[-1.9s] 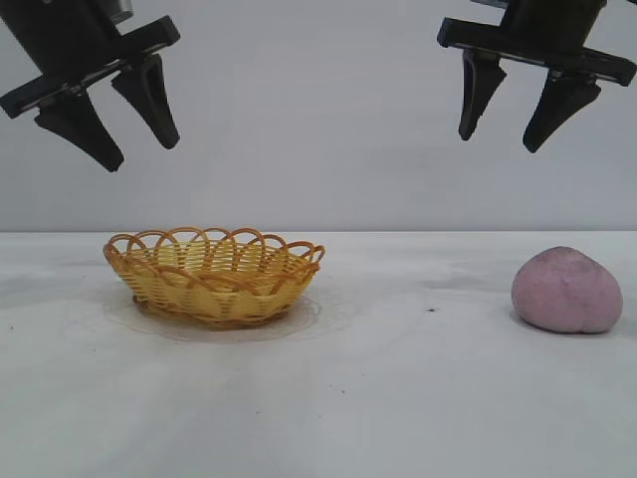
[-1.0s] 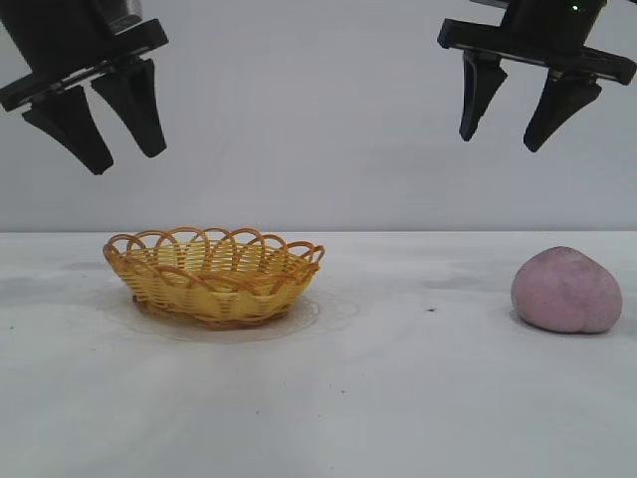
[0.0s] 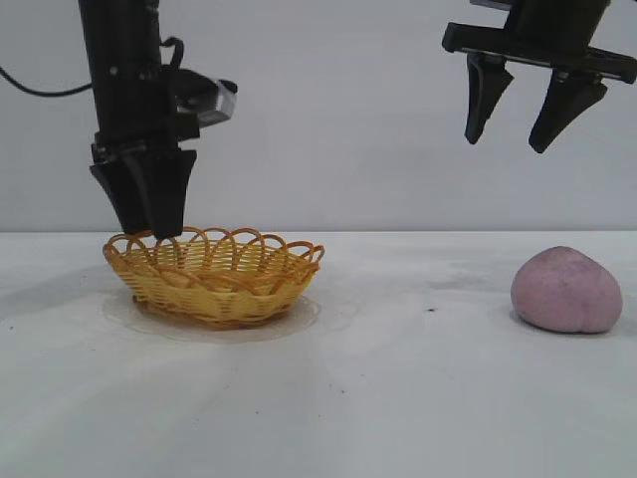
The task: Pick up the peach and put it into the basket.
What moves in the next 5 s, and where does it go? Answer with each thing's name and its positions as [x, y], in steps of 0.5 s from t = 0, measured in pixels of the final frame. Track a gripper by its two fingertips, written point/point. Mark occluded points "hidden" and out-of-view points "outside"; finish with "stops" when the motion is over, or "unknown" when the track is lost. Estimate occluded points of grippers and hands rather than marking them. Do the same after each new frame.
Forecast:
yellow wicker basket: [214, 277] [211, 275] [233, 210] [288, 216] [336, 268] [332, 284] stops
robot's left gripper: [148, 249]/[168, 249] [150, 282]/[154, 282] [159, 198]/[159, 198] [195, 226]/[195, 226] [247, 288]/[247, 288] [222, 309]/[273, 281] [173, 207]/[225, 194] [27, 189]/[77, 195] outside outside outside
robot's right gripper: [477, 154]/[518, 161] [479, 154]/[519, 161] [480, 156]/[521, 162] [480, 155]/[520, 161] [478, 153]/[519, 160] [478, 153]/[519, 160] [479, 154]/[519, 160] [483, 157]/[524, 163] [490, 161]/[532, 167] stops

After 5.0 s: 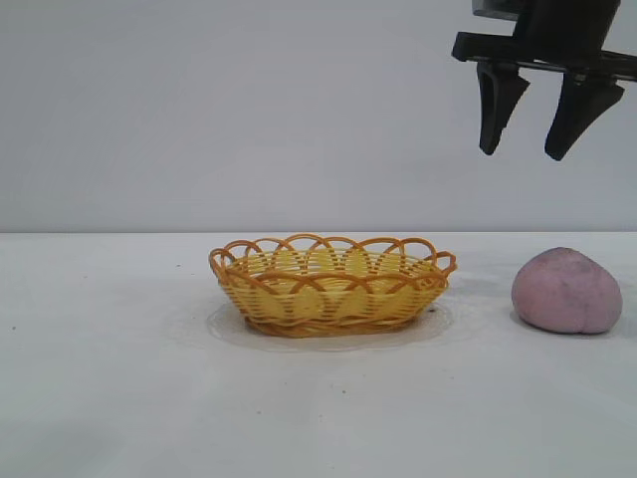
pink peach: [566, 291] [566, 291] [566, 291] [566, 291] [566, 291] [566, 291] [567, 290] [558, 221] [439, 129] [345, 183] [325, 258]
robot's right gripper: [494, 164]/[536, 169] [495, 165]/[537, 170] [523, 119]/[565, 121] [567, 101]/[614, 103] [540, 148]/[588, 151] [539, 255]/[588, 257] [547, 290]/[570, 291] [554, 251]/[554, 251] [442, 95]/[442, 95] [312, 177]/[317, 177] [291, 226]/[335, 231]

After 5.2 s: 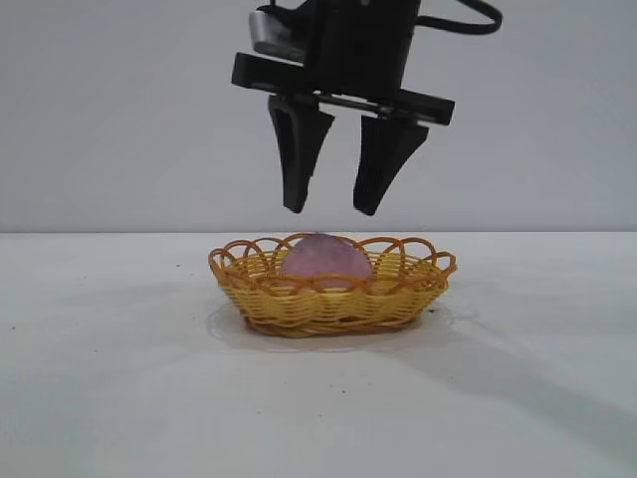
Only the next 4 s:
robot's right gripper: [299, 224]/[342, 227] [421, 158]/[463, 161] [572, 161]/[618, 162] [630, 54]/outside outside outside stops

